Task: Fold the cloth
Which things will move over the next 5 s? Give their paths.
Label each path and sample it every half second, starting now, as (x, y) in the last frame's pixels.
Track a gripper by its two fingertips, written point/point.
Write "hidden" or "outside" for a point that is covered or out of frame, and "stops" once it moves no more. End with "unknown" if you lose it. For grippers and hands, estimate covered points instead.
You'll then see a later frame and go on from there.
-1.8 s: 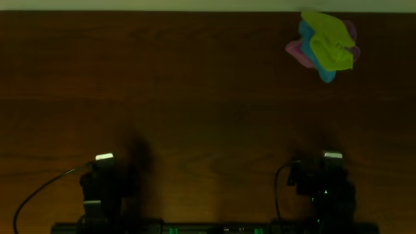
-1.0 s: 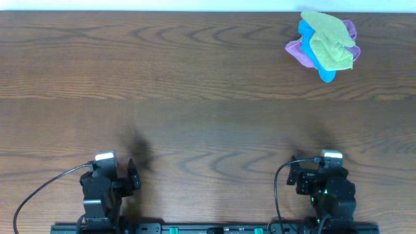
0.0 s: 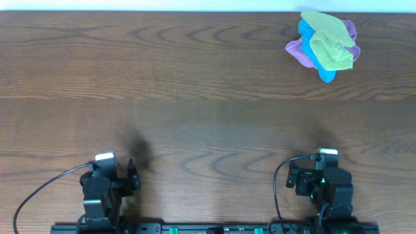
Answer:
green cloth: (330, 41) (330, 41) (330, 41) (330, 41) (330, 41) (330, 41) (329, 41) (328, 41) (328, 42) (330, 44) (277, 76)
robot's right gripper: (291, 162)/(324, 165) (296, 167)/(331, 170) (299, 154)/(335, 157) (314, 111)/(349, 121) (341, 59)/(375, 76) (339, 31)/(371, 44) (338, 29)/(363, 43) (329, 33)/(349, 46) (333, 43)/(333, 43) (340, 32)/(340, 32) (290, 61)/(290, 61)

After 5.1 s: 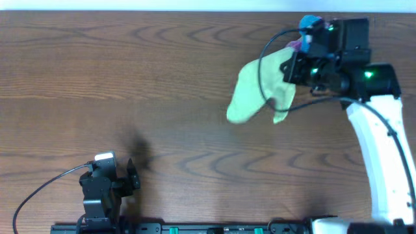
green cloth: (263, 84) (231, 114) (226, 105) (223, 98) (223, 97) (223, 97) (223, 97) (222, 97) (222, 97) (225, 98) (234, 97)
robot's right gripper: (280, 68)/(280, 68) (241, 98)/(241, 98) (224, 86)/(224, 86) (225, 69)/(233, 68) (225, 68)/(250, 68) (230, 98)/(248, 99) (223, 108)/(238, 109) (216, 106)/(228, 106) (225, 106)/(228, 106) (238, 110)/(238, 110) (275, 102)/(275, 102)

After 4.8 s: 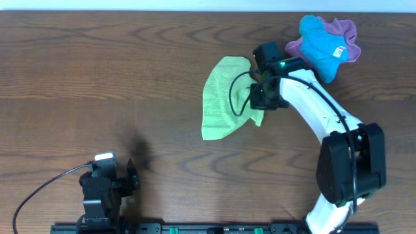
green cloth: (229, 97) (243, 96) (257, 96) (261, 96) stops
robot's left gripper: (99, 165)/(130, 160) (99, 165)/(130, 160) (99, 165)/(130, 160) (99, 165)/(130, 160) (100, 160)/(131, 155) (96, 108)/(130, 104) (153, 57)/(171, 47) (205, 48)/(223, 41) (205, 70)/(221, 56) (217, 78)/(234, 64) (216, 78)/(234, 65)
robot's right gripper: (264, 105)/(264, 105) (303, 91)/(304, 91) (289, 98)/(309, 100) (241, 94)/(256, 92) (239, 98)/(253, 96) (239, 99)/(253, 97) (242, 104)/(255, 103) (252, 99)/(265, 100) (257, 90)/(272, 92) (263, 84)/(279, 86) (263, 85)/(279, 87)

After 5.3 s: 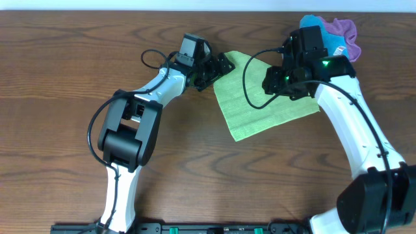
green cloth: (261, 96) (261, 96) (262, 96) (233, 93) (203, 86) stops
robot's left gripper: (215, 79)/(234, 68) (211, 79)/(230, 69) (221, 79)/(224, 77) (188, 77)/(189, 77) (152, 72)/(166, 60) (146, 100)/(161, 81) (152, 105)/(170, 86) (164, 125)/(181, 106) (171, 133)/(186, 113) (178, 130)/(190, 112) (179, 121)/(180, 119)
robot's right gripper: (263, 85)/(279, 87) (263, 83)/(278, 85) (263, 83)/(278, 85) (266, 88)/(281, 89) (245, 99)/(260, 100) (261, 95)/(278, 99) (264, 94)/(282, 98) (260, 95)/(278, 99) (254, 93)/(271, 97) (250, 94)/(266, 99) (244, 93)/(259, 97)

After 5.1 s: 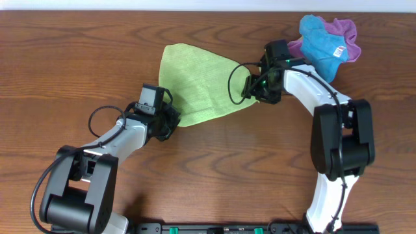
green cloth: (203, 85) (203, 85) (202, 86) (199, 90) (198, 90) (198, 90) (199, 90) (200, 89) (200, 91) (197, 91) (198, 76)
robot's left gripper: (178, 120)/(179, 119) (176, 123)/(181, 116) (175, 127)/(190, 109) (171, 136)/(187, 116) (167, 140)/(183, 120) (165, 140)/(182, 120) (166, 137)/(182, 118) (182, 127)/(188, 119) (178, 123)/(178, 122) (173, 125)/(173, 125) (171, 79)/(171, 78)
robot's right gripper: (242, 95)/(258, 99) (241, 95)/(257, 99) (249, 99)/(249, 99) (248, 101)/(248, 101) (248, 101)/(248, 101) (248, 101)/(248, 101) (248, 101)/(248, 101) (248, 101)/(248, 101) (248, 109)/(248, 109) (240, 118)/(240, 118) (235, 69)/(235, 69)

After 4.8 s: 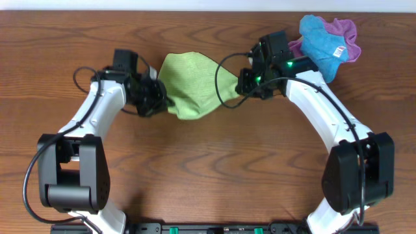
green cloth: (195, 85) (201, 63) (201, 43) (200, 28) (202, 31) (201, 50) (195, 76) (194, 89) (194, 99) (195, 111) (196, 114)
robot's left gripper: (173, 103)/(174, 103) (168, 57)/(169, 57) (165, 23)/(166, 22) (161, 9)/(162, 9) (163, 14)/(164, 14) (167, 60)/(168, 60) (163, 86)/(164, 86) (170, 120)/(171, 120) (162, 131)/(164, 130) (143, 128)/(157, 123) (116, 153)/(131, 145)
robot's right gripper: (236, 88)/(236, 88) (240, 47)/(240, 47) (244, 10)/(244, 10) (249, 3)/(249, 3) (249, 9)/(249, 9) (245, 39)/(245, 39) (239, 70)/(239, 70) (233, 94)/(233, 94) (238, 103)/(241, 102) (235, 103)/(246, 102) (261, 112)/(273, 111)

